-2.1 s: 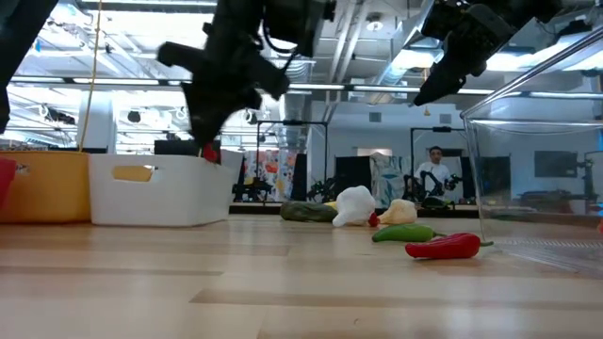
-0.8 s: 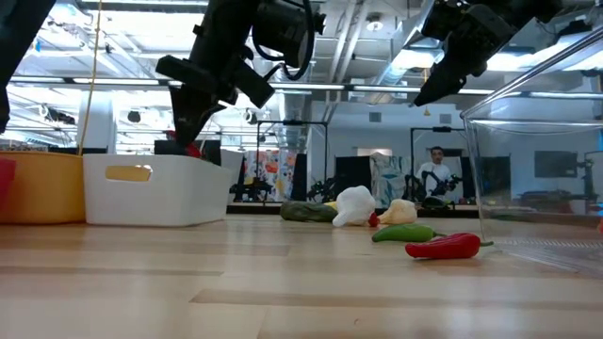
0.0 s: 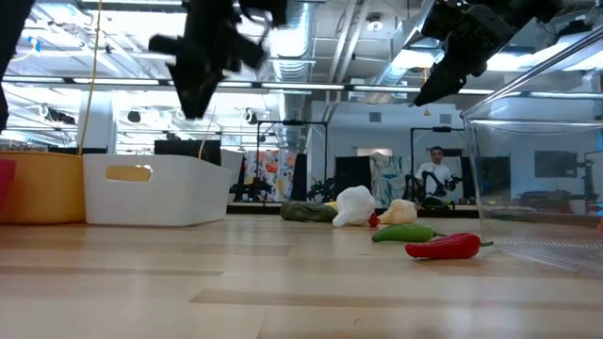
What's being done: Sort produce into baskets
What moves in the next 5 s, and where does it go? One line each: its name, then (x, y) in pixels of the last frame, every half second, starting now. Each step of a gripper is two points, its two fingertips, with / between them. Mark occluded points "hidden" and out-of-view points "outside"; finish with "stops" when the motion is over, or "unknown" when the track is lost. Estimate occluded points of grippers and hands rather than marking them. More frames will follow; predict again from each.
beige garlic bulb: (399, 213) (399, 213) (399, 213) (399, 213) (399, 213) (399, 213) (399, 213) (398, 209) (393, 192) (344, 141) (303, 93)
robot's left gripper: (196, 119)/(189, 121) (201, 52)/(200, 50) (183, 73)/(182, 72) (182, 105)/(181, 102) (194, 101)/(194, 97) (194, 101)/(194, 98) (194, 101)/(194, 98) (194, 101)/(195, 98) (197, 98)/(197, 95) (215, 73)/(216, 69) (245, 47)/(246, 45)
robot's right gripper: (421, 94)/(415, 107) (420, 93)/(415, 107) (419, 96)/(415, 108) (413, 93)/(410, 107) (396, 125)/(391, 135) (398, 206)/(397, 194) (397, 230)/(397, 216) (398, 222)/(398, 213) (391, 203)/(390, 198) (341, 147)/(344, 147) (283, 87)/(288, 91)

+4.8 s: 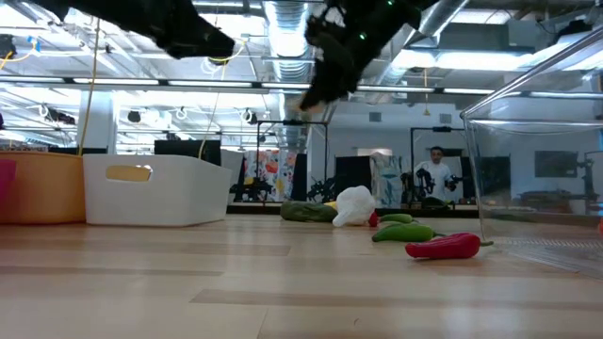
beige garlic bulb: (311, 105) (291, 75) (274, 51) (274, 51) (273, 53) (237, 71) (178, 101) (152, 119) hidden hidden hidden
robot's left gripper: (231, 52)/(233, 46) (258, 49)/(259, 50) (261, 46)/(262, 47) (261, 46)/(261, 46) (261, 46)/(261, 46) (236, 56)/(236, 56) (154, 107)/(154, 106) (126, 125)/(127, 125) (82, 147)/(84, 146) (84, 154)/(94, 150) (74, 170)/(84, 169)
robot's right gripper: (302, 110)/(308, 113) (269, 65)/(273, 69) (263, 52)/(265, 55) (263, 53)/(265, 56) (262, 51)/(266, 56) (278, 76)/(285, 73) (319, 125)/(324, 123) (331, 137)/(337, 139) (330, 137)/(336, 138) (348, 162)/(342, 161) (352, 198)/(344, 190)

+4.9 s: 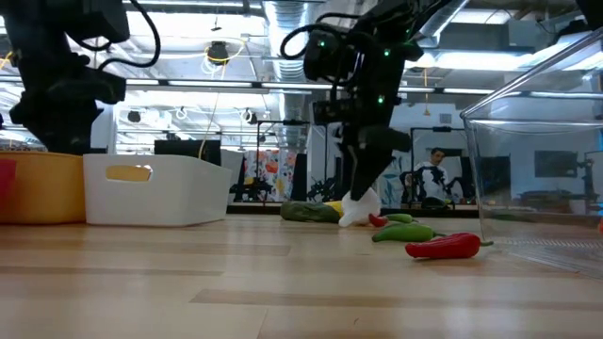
white garlic bulb: (360, 206) (359, 207) (358, 207) (356, 206) (348, 197) (302, 149) (249, 92) (229, 61) (227, 60) (226, 61) (212, 72)
robot's left gripper: (76, 168)/(86, 167) (72, 173)/(82, 173) (72, 173)/(82, 173) (69, 173)/(79, 173) (79, 162)/(88, 160) (177, 100)/(182, 92) (206, 72)/(213, 56) (213, 64)/(220, 48) (216, 63)/(219, 57) (216, 63)/(218, 60) (214, 67)/(215, 65)
robot's right gripper: (354, 198)/(344, 191) (351, 189)/(350, 184) (355, 202)/(354, 198) (352, 204)/(352, 201) (349, 200)/(349, 198) (301, 144)/(305, 146) (246, 81)/(253, 86) (230, 52)/(237, 56) (228, 50)/(236, 54) stops

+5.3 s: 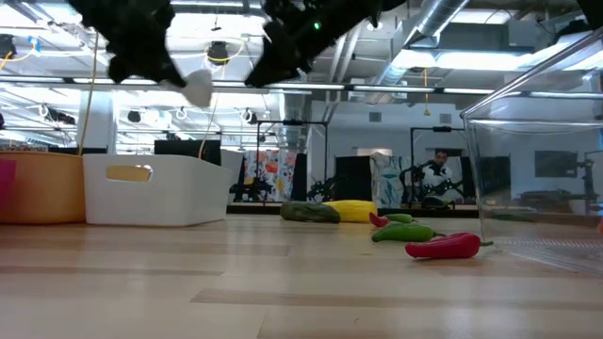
white garlic bulb: (193, 88) (112, 115) (75, 127) (57, 143) hidden hidden hidden hidden hidden hidden hidden
robot's left gripper: (185, 88)/(187, 86) (103, 110)/(105, 108) (52, 122)/(55, 120) (49, 129)/(52, 126) (52, 136)/(60, 131) stops
robot's right gripper: (245, 81)/(256, 83) (289, 128)/(301, 129) (290, 129)/(301, 130) (290, 128)/(300, 130) (319, 146)/(327, 146) (362, 171)/(356, 172) (371, 211)/(364, 207) (376, 229)/(370, 221) (375, 228)/(373, 226) (368, 224)/(366, 222) (359, 210)/(359, 205)

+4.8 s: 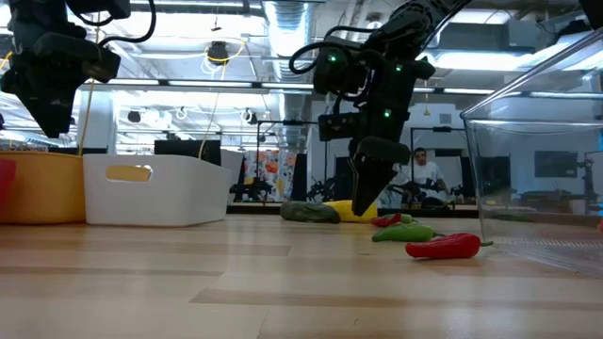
red chili pepper: (387, 220) (388, 219) (388, 218) (375, 209) (311, 173) (246, 136) (207, 114) hidden hidden hidden hidden
robot's right gripper: (356, 215)/(355, 211) (371, 211)/(375, 208) (377, 238)/(382, 232) (360, 210)/(361, 210) (257, 125)/(260, 126) (210, 89)/(213, 91) (196, 105)/(203, 109) (207, 106)/(221, 115) (264, 134)/(276, 140) (295, 171)/(308, 173) (291, 202)/(304, 201)

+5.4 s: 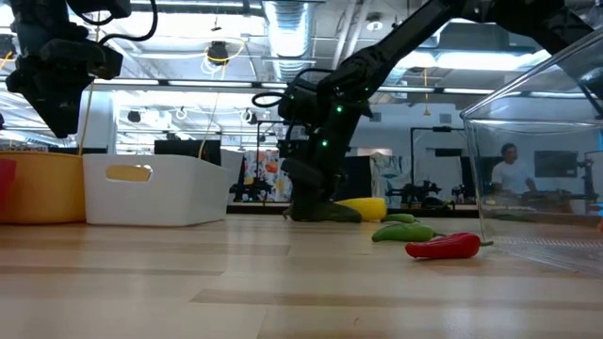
dark green cucumber: (324, 212) (316, 202) (272, 141) (228, 108) (201, 83) (192, 71) hidden hidden hidden hidden hidden
robot's right gripper: (296, 221)/(308, 219) (288, 210)/(296, 210) (246, 141)/(254, 146) (196, 93)/(206, 102) (175, 62)/(186, 74) (162, 57)/(174, 69) (155, 88)/(169, 99) (177, 97)/(196, 110) (270, 107)/(282, 116) (328, 153)/(337, 158) (347, 187)/(357, 189)

